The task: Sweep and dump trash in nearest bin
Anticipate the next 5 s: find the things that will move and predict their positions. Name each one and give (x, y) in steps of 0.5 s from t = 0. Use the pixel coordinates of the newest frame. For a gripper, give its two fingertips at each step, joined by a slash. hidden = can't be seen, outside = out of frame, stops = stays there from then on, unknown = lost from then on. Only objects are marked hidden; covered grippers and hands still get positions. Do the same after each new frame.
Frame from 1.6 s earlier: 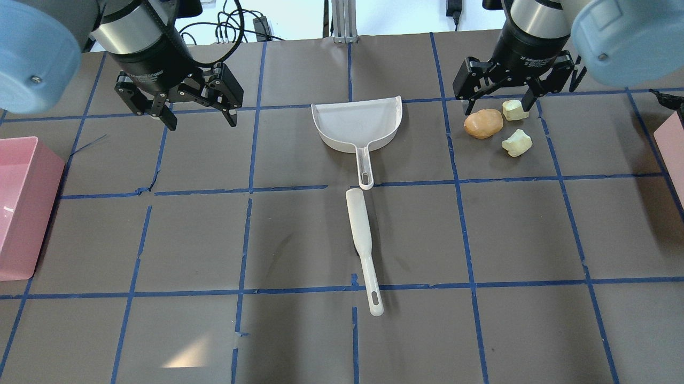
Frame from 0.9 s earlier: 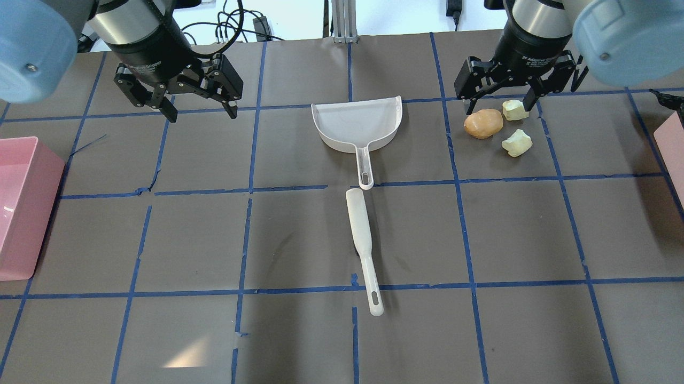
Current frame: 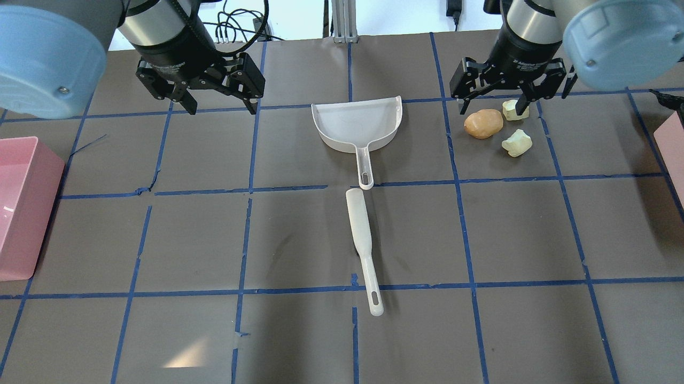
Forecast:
white dustpan: (358, 130) (358, 130) (358, 130) (358, 130) (358, 130) (358, 130) (358, 130) (359, 127) (364, 116) (421, 85) (510, 71)
robot's left gripper: (197, 109)/(252, 109) (199, 109)/(254, 109) (201, 112)/(256, 112) (201, 113)/(256, 114) (201, 113)/(256, 113) (201, 112)/(256, 113) (201, 112)/(256, 113) (201, 112)/(256, 112) (201, 112)/(256, 112) (214, 120)/(268, 121) (284, 197)/(337, 198)
robot's right gripper: (463, 111)/(515, 112) (384, 127)/(430, 130) (352, 159)/(394, 159) (349, 182)/(389, 181) (342, 182)/(381, 180) (342, 174)/(381, 172) (345, 174)/(380, 172) (355, 175)/(372, 174) (363, 162)/(376, 162) (418, 116)/(433, 116) (535, 108)/(550, 105)

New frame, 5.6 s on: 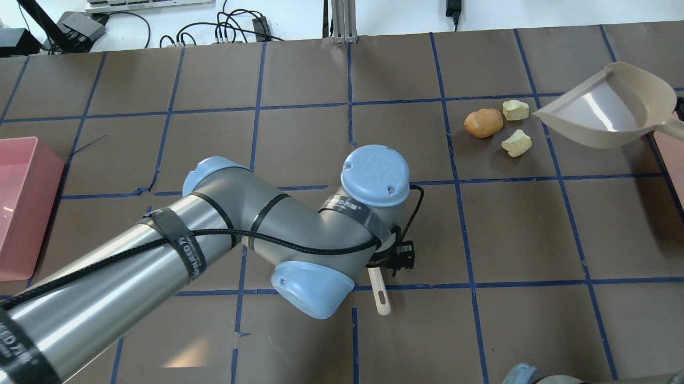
white dustpan: (616, 108) (630, 133) (621, 145) (610, 158) (598, 164) (588, 163) (579, 160) (570, 153) (566, 149) stops
white hand brush: (368, 244) (370, 244) (377, 240) (386, 232) (402, 182) (426, 129) (448, 108) (464, 117) (479, 124) (495, 125) (511, 126)
pale yellow chunk: (516, 143) (516, 143) (516, 143) (516, 143) (516, 143) (516, 143) (516, 143) (514, 143) (523, 147) (542, 157) (562, 166)
robot's left gripper: (341, 271)/(387, 270) (365, 285)/(405, 286) (378, 285)/(389, 285) (379, 276)/(389, 276) (402, 216)/(411, 216) (431, 155)/(440, 156) (433, 139)/(441, 141) (434, 146)/(441, 150) (471, 171)/(478, 176) (519, 208)/(527, 213) (515, 186)/(523, 191)
robot's right gripper: outside outside outside outside (681, 200)/outside (664, 189)/(667, 179) (658, 186)/(660, 176) (649, 175)/(651, 164) (642, 171)/(643, 160) stops

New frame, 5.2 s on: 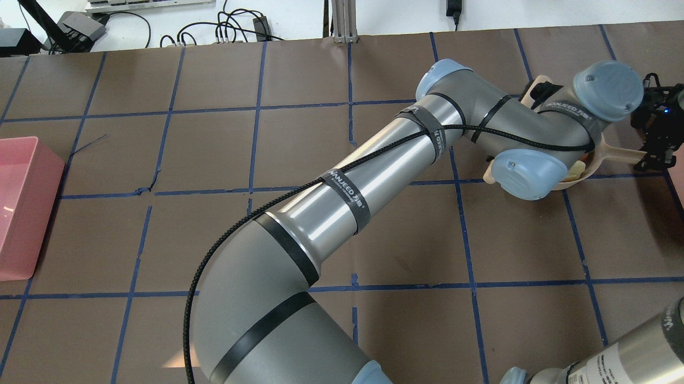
white dustpan: (565, 148) (565, 148) (567, 147) (573, 143) (584, 138) (600, 124) (631, 118) (683, 123) hidden hidden hidden
white hand brush: (518, 126) (474, 106) (486, 125) (515, 148) (513, 157) (441, 147) (383, 162) (350, 217) (349, 231) stops
orange-brown bread roll: hidden (575, 141) (576, 141) hidden (593, 130) (613, 120) (626, 114) hidden hidden hidden hidden
pale yellow chunk: (571, 170) (568, 169) (571, 167) (574, 165) hidden hidden (613, 143) hidden hidden hidden hidden
robot's left gripper: (485, 156)/(492, 161) (439, 128)/(444, 134) (450, 147)/(456, 153) (480, 172)/(486, 178) (500, 181)/(506, 187) (447, 158)/(455, 164) (361, 208)/(370, 211) (338, 271)/(348, 273) stops
robot's right gripper: (641, 169)/(642, 158) (640, 169)/(641, 159) (642, 167)/(643, 156) (647, 162)/(648, 151) (651, 158)/(651, 147) (660, 151)/(662, 140) outside outside outside outside outside

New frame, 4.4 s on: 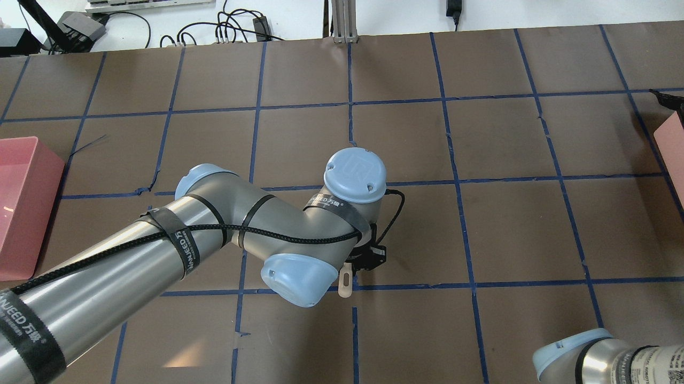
robot's left gripper: (340, 271)/(349, 271) (338, 275)/(347, 276) (346, 277)/(355, 276) (344, 278)/(357, 277) (337, 278)/(364, 278) (334, 266)/(373, 267) (327, 208)/(371, 212) (284, 148)/(331, 155) (225, 114)/(276, 122) (188, 106)/(242, 111) (178, 109)/(232, 113)

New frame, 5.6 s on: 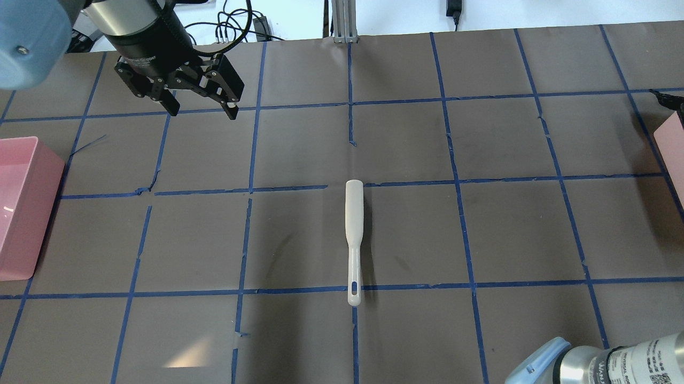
white dustpan: hidden hidden hidden hidden hidden hidden hidden hidden hidden (683, 79) (632, 56)
robot's right gripper: outside outside outside outside outside outside outside outside outside outside (667, 107)/(683, 100)

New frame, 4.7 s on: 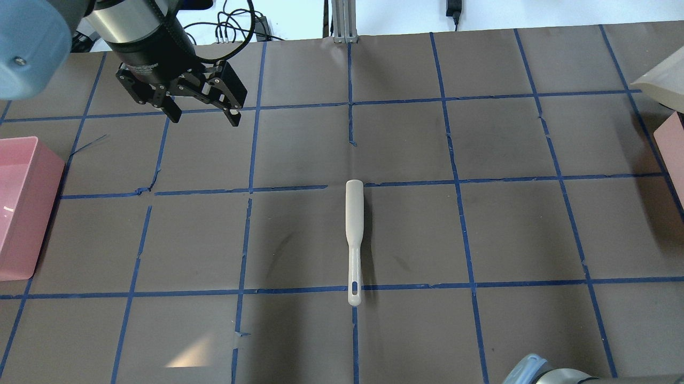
white dustpan: (683, 79) (595, 53) (480, 71) (370, 95) (352, 105) (343, 109) stops
robot's right gripper: outside (592, 110)/(607, 106) (465, 120)/(479, 117) (384, 139)/(397, 137) (356, 153)/(369, 152) (350, 155)/(362, 154) (346, 149)/(362, 148) (340, 134)/(376, 132) (396, 91)/(441, 93) (497, 74)/(555, 80) (494, 114)/(552, 120)

